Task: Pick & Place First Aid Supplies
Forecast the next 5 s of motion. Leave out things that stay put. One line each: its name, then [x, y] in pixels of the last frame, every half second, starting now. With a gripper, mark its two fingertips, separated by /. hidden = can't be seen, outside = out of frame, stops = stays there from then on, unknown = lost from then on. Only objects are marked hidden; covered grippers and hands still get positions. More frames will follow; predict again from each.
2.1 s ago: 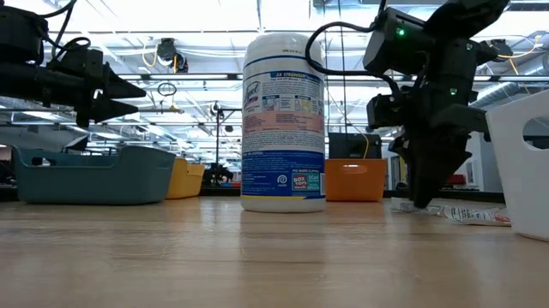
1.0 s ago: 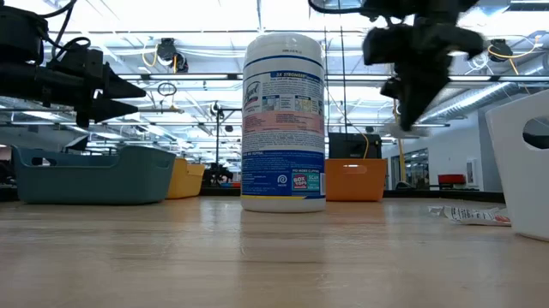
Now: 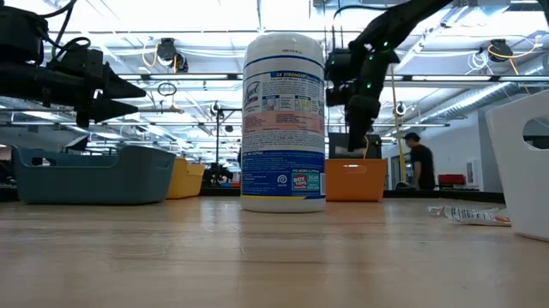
white ointment sachet: [459, 211] [459, 211] [459, 211] [459, 211] [459, 211] [459, 211] [459, 211] [459, 211] [459, 210] [459, 192] [444, 132]
robot's right gripper: [354, 145]/[354, 145] [350, 166]/[350, 166] [347, 164]/[347, 164] [358, 136]/[360, 138] [375, 120]/[380, 125] [416, 121]/[412, 127] [453, 146]/[440, 150] [467, 194]/[448, 191] [459, 203]/[454, 203] [457, 186]/[457, 186] [443, 129]/[443, 129]

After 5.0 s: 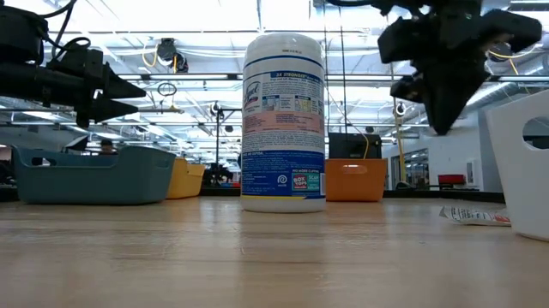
white ointment sachet: [444, 132] [397, 125] [361, 128] [352, 157] hidden hidden hidden hidden hidden hidden hidden
robot's right gripper: [443, 129]/[443, 129] [396, 119]/[396, 119] [353, 120]/[353, 120] [351, 159]/[351, 159] [347, 170]/[347, 170] [353, 148]/[355, 147] [374, 137]/[377, 139] [401, 121]/[400, 127] [428, 106]/[417, 115] [478, 165]/[442, 173] [494, 189]/[447, 195]

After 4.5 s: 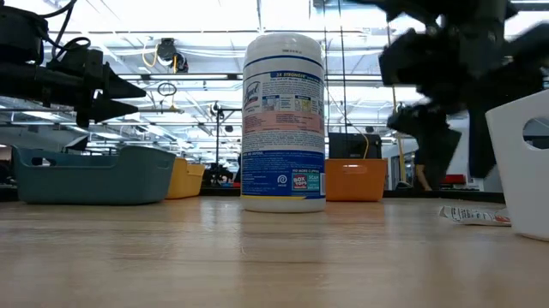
white and red printed sachet: [479, 216] [477, 216] [475, 216] [470, 215] [484, 164] [428, 141] [372, 140] [350, 142] hidden hidden hidden
robot's right gripper: [478, 165]/[442, 173] [494, 189]/[447, 195] [487, 216]/[450, 217] [467, 216]/[466, 216] [471, 159]/[471, 159] [424, 134]/[424, 134] [358, 138]/[358, 138] [338, 135]/[338, 135] [340, 157]/[340, 157] [338, 162]/[340, 162] [344, 148]/[357, 147]

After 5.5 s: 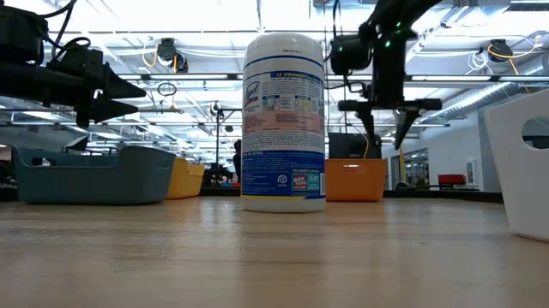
white ointment sachet: hidden hidden hidden hidden hidden hidden [445, 158] [399, 145] [360, 145] [346, 159] hidden
Lysol wipes canister: [283, 122] [283, 122] [283, 122] [283, 122] [283, 122] [277, 122] [262, 122] stops
robot's right gripper: [381, 143]/[401, 141] [433, 150]/[464, 150] [484, 150]/[526, 149] [505, 194]/outside [504, 205]/[524, 205] [475, 192]/[475, 192] [447, 159]/[447, 159] [401, 145]/[401, 145] [350, 139]/[350, 139] [342, 161]/[342, 161] [343, 168]/[343, 168]

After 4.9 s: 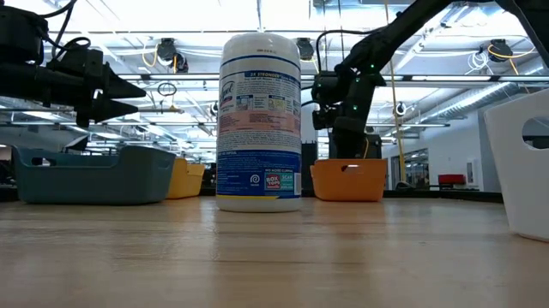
white ointment sachet: hidden hidden hidden hidden hidden hidden hidden hidden hidden [457, 167] [394, 144]
robot's right gripper: [345, 168]/[345, 168] [343, 161]/[353, 162] [364, 148]/[384, 147] [390, 141]/[417, 141] [469, 146]/[510, 142] [524, 151]/outside [536, 189]/outside [547, 204]/outside [545, 204]/[547, 204] [445, 157]/[445, 158] [386, 133]/[386, 133]

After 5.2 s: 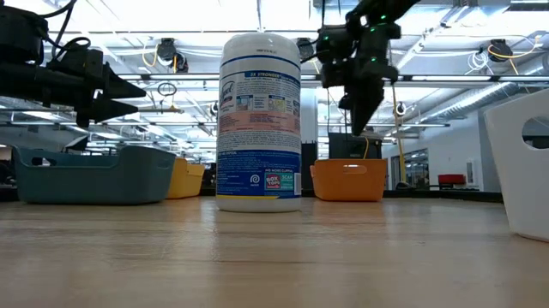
white ointment sachet: [368, 135] [352, 135] [348, 159] [350, 169] hidden hidden hidden hidden hidden hidden hidden
robot's right gripper: [363, 132]/[363, 132] [344, 132]/[344, 132] [339, 161]/[339, 161] [343, 168]/[341, 168] [349, 142]/[364, 142] [380, 127]/[409, 127] [449, 128]/[494, 124] [522, 139]/outside [547, 185]/outside outside [529, 186]/[530, 186]

